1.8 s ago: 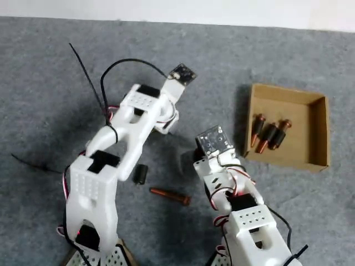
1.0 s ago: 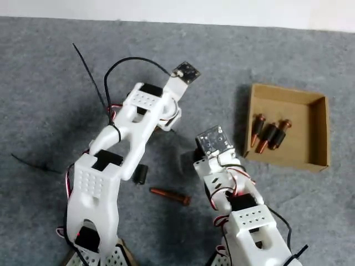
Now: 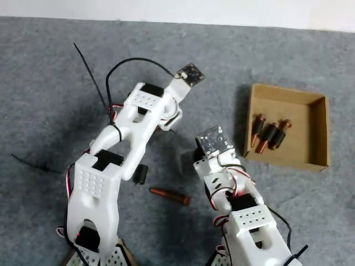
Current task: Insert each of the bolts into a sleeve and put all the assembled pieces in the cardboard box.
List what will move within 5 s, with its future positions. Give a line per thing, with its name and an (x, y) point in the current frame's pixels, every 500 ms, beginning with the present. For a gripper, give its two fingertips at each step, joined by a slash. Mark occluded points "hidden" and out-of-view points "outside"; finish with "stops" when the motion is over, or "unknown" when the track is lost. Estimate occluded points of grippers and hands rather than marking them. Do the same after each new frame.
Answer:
copper bolt: (150, 122) (150, 122) hidden hidden hidden (116, 112) (122, 115) (132, 119) (137, 121) (140, 119) (146, 122)
black sleeve: hidden hidden hidden hidden hidden hidden hidden (188, 142) (179, 138) (171, 135) (168, 139)
left gripper: (147, 117)/(175, 132) (146, 117)/(172, 132) (146, 118)/(161, 127) (141, 116)/(149, 121) (130, 110)/(139, 114) (118, 104)/(128, 108) (119, 105)/(130, 109) (129, 111)/(141, 116) (131, 113)/(144, 115) (129, 112)/(143, 110) (132, 114)/(146, 111)
right gripper: (197, 142)/(207, 139) (197, 142)/(207, 139) (197, 142)/(207, 139) (197, 142)/(207, 139) (197, 142)/(207, 139) (197, 142)/(207, 139) (193, 144)/(203, 139) (185, 147)/(196, 141) (174, 143)/(185, 135) (166, 140)/(177, 131) (163, 143)/(173, 133)

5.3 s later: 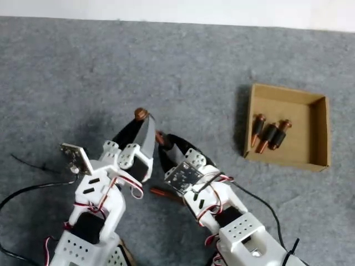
copper bolt: (151, 127) (145, 124) (143, 123) (144, 125) (146, 128) (150, 134) (154, 137) (159, 139) (168, 139) (187, 130) (216, 125)
black sleeve: (165, 141) (164, 140) (162, 144) (160, 146) (160, 146) (160, 145) (161, 143) (162, 141) (166, 137) (186, 129) (216, 123)
left gripper: (138, 117)/(150, 114) (132, 116)/(145, 112) (129, 114)/(142, 110) (130, 115)/(142, 110) (131, 118)/(143, 113) (135, 123)/(148, 119) (138, 126)/(152, 122) (143, 129)/(168, 130) (144, 129)/(182, 135) (128, 119)/(161, 116) (128, 119)/(161, 116)
right gripper: (160, 145)/(169, 135) (160, 145)/(169, 135) (157, 147)/(166, 137) (155, 149)/(164, 138) (154, 149)/(164, 138) (155, 149)/(165, 137) (156, 148)/(166, 135) (157, 145)/(167, 133) (161, 142)/(170, 130) (180, 133)/(190, 123) (211, 125)/(225, 116)

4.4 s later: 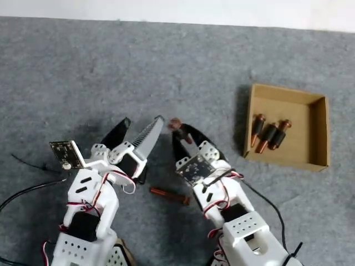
copper bolt: (181, 131) (210, 126) (239, 121) (268, 116) (264, 115) stops
black sleeve: (180, 131) (210, 124) (240, 117) (270, 111) (265, 109) stops
black sleeve: (141, 174) (141, 174) (141, 174) (141, 174) (141, 174) (141, 174) (141, 174) hidden hidden hidden (169, 171)
left gripper: (128, 119)/(161, 116) (128, 119)/(161, 116) (128, 119)/(161, 116) (128, 119)/(161, 116) (128, 119)/(161, 116) (107, 116)/(140, 109) (79, 116)/(110, 101) (65, 118)/(95, 100) (62, 118)/(92, 100) stops
right gripper: (174, 134)/(183, 124) (205, 126)/(218, 117) (235, 118)/(253, 110) (266, 110)/(287, 104) (243, 109)/(276, 107) (194, 141)/(222, 127) (158, 171)/(178, 150) (141, 177)/(161, 163) (135, 177)/(153, 169) (136, 176)/(147, 172) (164, 171)/(175, 168)

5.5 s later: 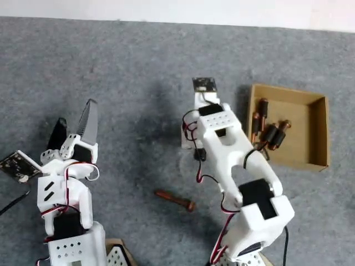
black sleeve: (200, 154) (199, 154) (197, 155) (194, 156) (195, 155) (212, 151) (221, 149) (229, 148) stops
left gripper: (62, 118)/(92, 100) (62, 118)/(92, 100) (62, 118)/(92, 100) (62, 118)/(92, 100) (50, 122)/(79, 100) (106, 136)/(123, 140) (139, 158)/(147, 171) (164, 182)/(165, 199) (171, 190)/(170, 207) (173, 191)/(171, 208) (176, 193)/(174, 209)
right gripper: (194, 155)/(206, 154) (193, 155)/(205, 154) (191, 155)/(203, 154) (189, 156)/(200, 155) (189, 156)/(201, 155) (206, 151)/(218, 151) (216, 149)/(228, 150) (224, 148)/(235, 149) stops

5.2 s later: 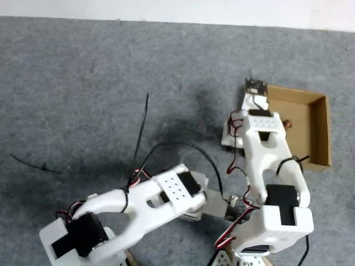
left gripper: (179, 194)/(175, 211) (178, 194)/(174, 211) (177, 195)/(174, 209) (176, 196)/(173, 205) (175, 191)/(173, 199) (173, 181)/(172, 189) (165, 150)/(169, 156) (151, 123)/(156, 126) (136, 110)/(142, 112) (122, 111)/(131, 109) (107, 116)/(119, 107)
right gripper: (225, 146)/(237, 147) (225, 146)/(237, 147) (225, 146)/(237, 147) (225, 146)/(237, 147) (225, 146)/(237, 147) (225, 146)/(237, 147) (226, 140)/(238, 141) (217, 129)/(229, 130) (210, 123)/(222, 123) (209, 124)/(221, 124) (209, 126)/(220, 126)

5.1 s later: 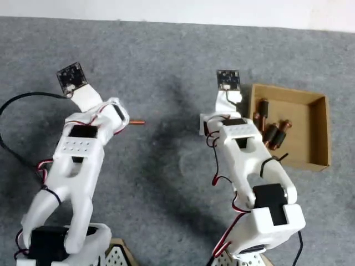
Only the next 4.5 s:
copper bolt: (126, 121) (126, 121) (126, 119) (126, 119) (126, 119) (125, 122) (123, 125) (124, 123) (130, 125) (145, 130)
black sleeve: hidden hidden hidden hidden hidden hidden hidden hidden (189, 140) (176, 150)
left gripper: (104, 117)/(117, 107) (106, 124)/(118, 112) (108, 125)/(119, 112) (104, 125)/(113, 112) (108, 124)/(117, 113) (111, 123)/(118, 114) (111, 121)/(116, 114) (110, 117)/(116, 111) (116, 117)/(124, 112) (133, 123)/(144, 119)
right gripper: (209, 127)/(220, 127) (209, 127)/(220, 127) (209, 127)/(220, 127) (209, 127)/(220, 127) (209, 127)/(220, 127) (209, 127)/(220, 127) (204, 129)/(216, 127) (194, 133)/(205, 129) (183, 140)/(193, 133) (169, 151)/(179, 142)

